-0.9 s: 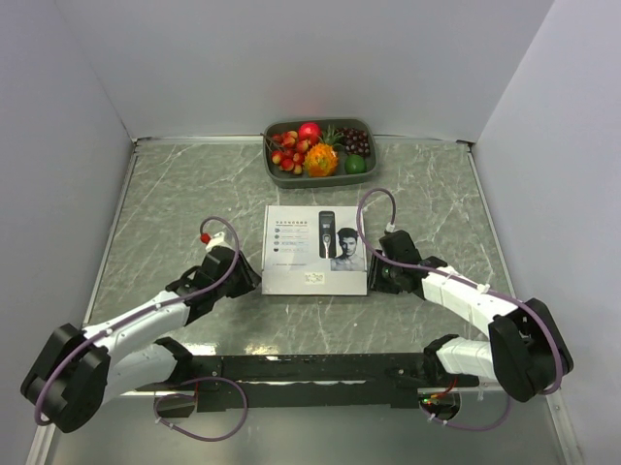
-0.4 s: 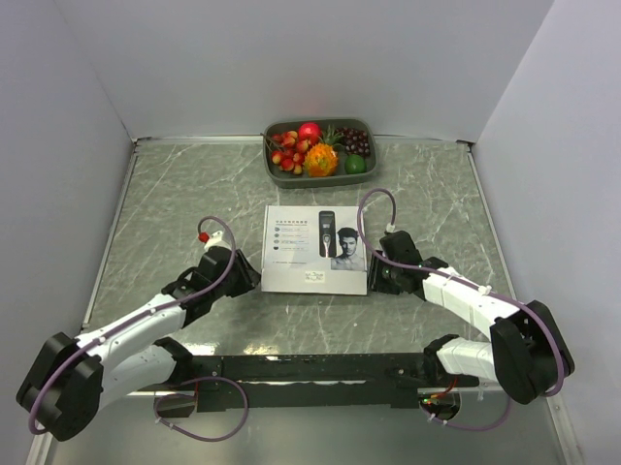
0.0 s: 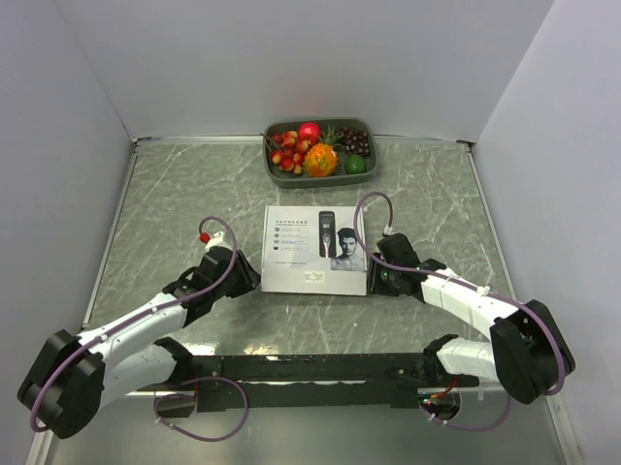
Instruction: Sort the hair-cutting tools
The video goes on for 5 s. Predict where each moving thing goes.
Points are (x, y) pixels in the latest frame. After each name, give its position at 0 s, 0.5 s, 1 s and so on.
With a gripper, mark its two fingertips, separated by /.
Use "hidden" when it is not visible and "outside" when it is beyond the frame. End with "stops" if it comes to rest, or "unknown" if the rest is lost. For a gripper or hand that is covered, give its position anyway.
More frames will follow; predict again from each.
white hair clipper box: (314, 250) (314, 250) (314, 250) (314, 250) (314, 250) (314, 250) (315, 249) (316, 240) (316, 231) (317, 222) (315, 219)
robot's left gripper: (252, 282)/(261, 278) (252, 284)/(262, 281) (252, 285)/(261, 281) (249, 288)/(259, 285) (243, 283)/(253, 280) (247, 277)/(257, 274) (255, 280)/(264, 277) (259, 278)/(268, 275) (260, 271)/(268, 268) (261, 260)/(270, 257) (261, 257)/(269, 254)
robot's right gripper: (364, 289)/(375, 290) (364, 289)/(375, 291) (365, 290)/(376, 292) (371, 282)/(385, 284) (357, 277)/(369, 276) (337, 284)/(349, 281) (335, 281)/(347, 278) (344, 277)/(357, 275) (352, 266)/(366, 265) (354, 255)/(367, 255) (355, 257)/(368, 256)

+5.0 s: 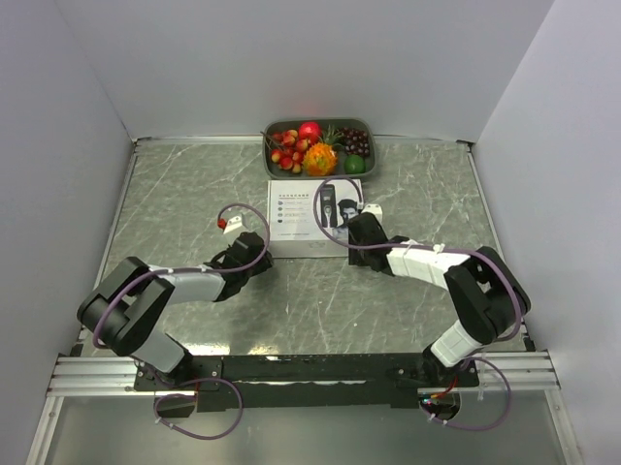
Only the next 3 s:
robot's left gripper: (261, 258)/(269, 254) (262, 255)/(271, 252) (268, 250)/(268, 250) (268, 242)/(268, 242) (263, 238)/(265, 237) (234, 234)/(261, 224) (220, 236)/(248, 225)
robot's right gripper: (354, 255)/(367, 255) (351, 254)/(354, 254) (350, 248)/(350, 248) (350, 243)/(350, 243) (356, 242)/(362, 242) (362, 234)/(395, 234) (381, 230)/(416, 233)

